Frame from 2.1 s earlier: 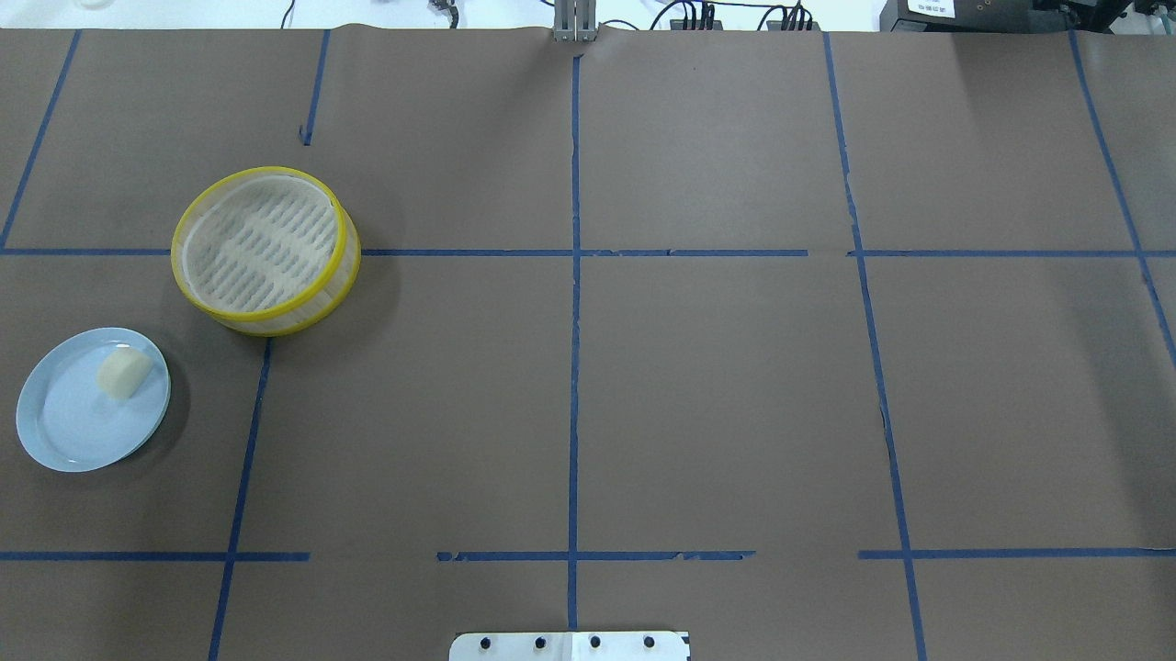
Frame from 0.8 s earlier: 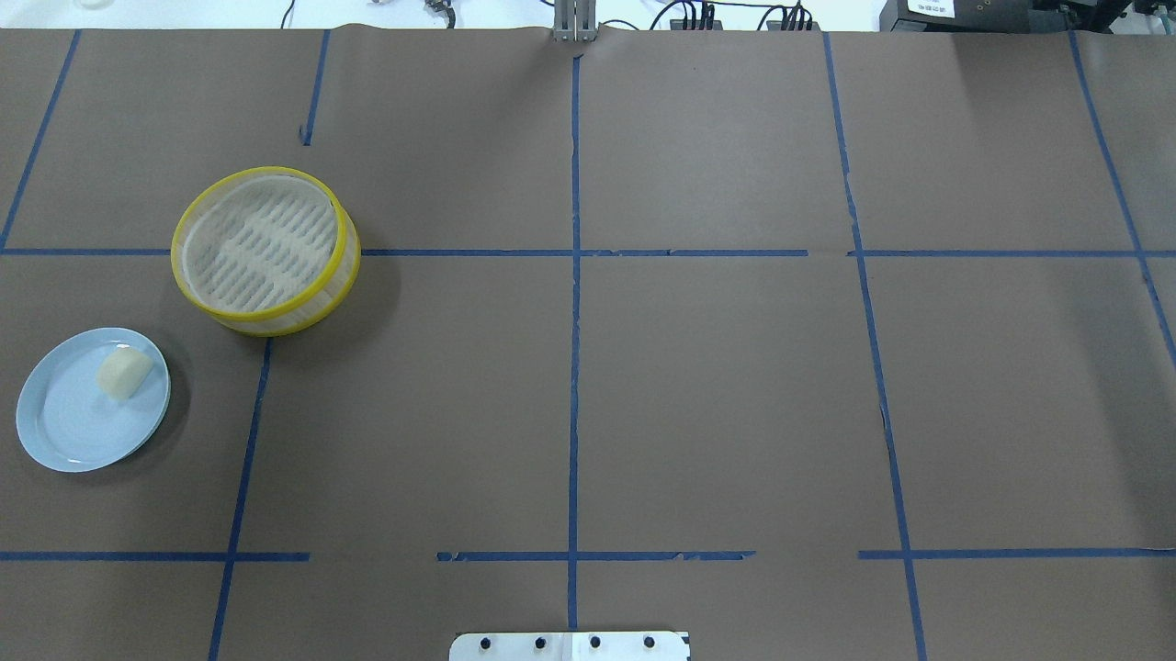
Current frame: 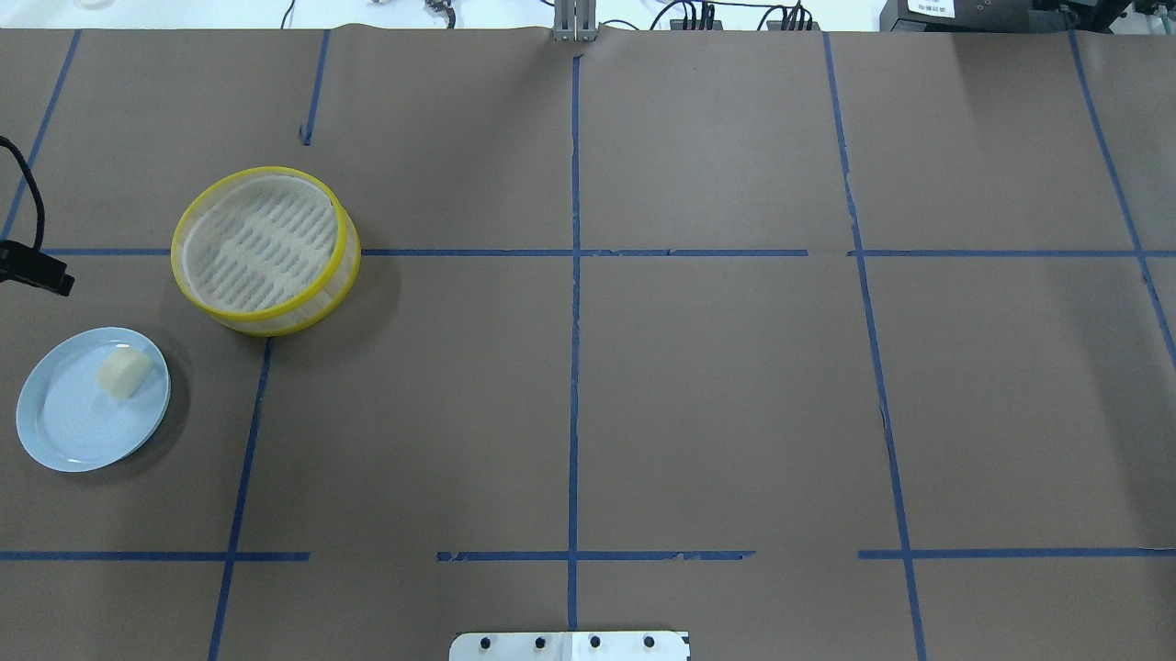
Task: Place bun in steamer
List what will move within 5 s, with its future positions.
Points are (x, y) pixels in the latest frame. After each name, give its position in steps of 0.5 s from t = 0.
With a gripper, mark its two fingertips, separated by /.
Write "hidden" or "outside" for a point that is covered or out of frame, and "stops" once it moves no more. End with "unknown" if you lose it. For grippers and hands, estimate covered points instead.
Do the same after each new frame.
white bun: (123, 373) (123, 373) (123, 373) (123, 373) (123, 373) (123, 373) (123, 373) (123, 373) (121, 373) (113, 373) (78, 358)
robot's left gripper: outside/(59, 283) (34, 316)/(108, 326) (53, 335)/(122, 342) (67, 353)/(134, 362) (79, 369)/(145, 380) (82, 372)/(147, 384) (91, 373)/(144, 385) (108, 376)/(137, 382) (114, 377)/(131, 381) (100, 378)/(118, 382) (66, 373)/(80, 376)

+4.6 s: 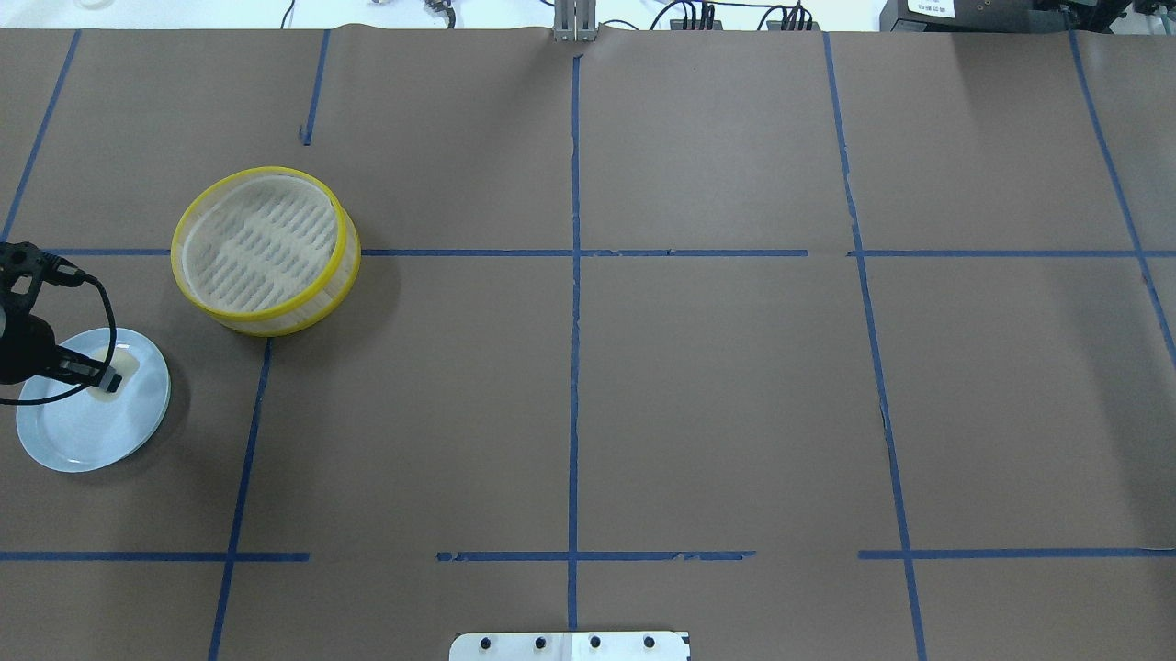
white bun: (112, 373) (72, 356) (105, 311) (184, 250) (239, 222) (255, 238) (266, 247) (272, 254) stops
robot's left gripper: (95, 380)/(112, 384) (62, 367)/(76, 371) (47, 310)/(64, 314) (145, 218)/(162, 222) (235, 222)/(250, 226) (247, 242)/(262, 246) (249, 251)/(268, 256) (225, 236)/(285, 252) (146, 176)/(218, 193) outside outside

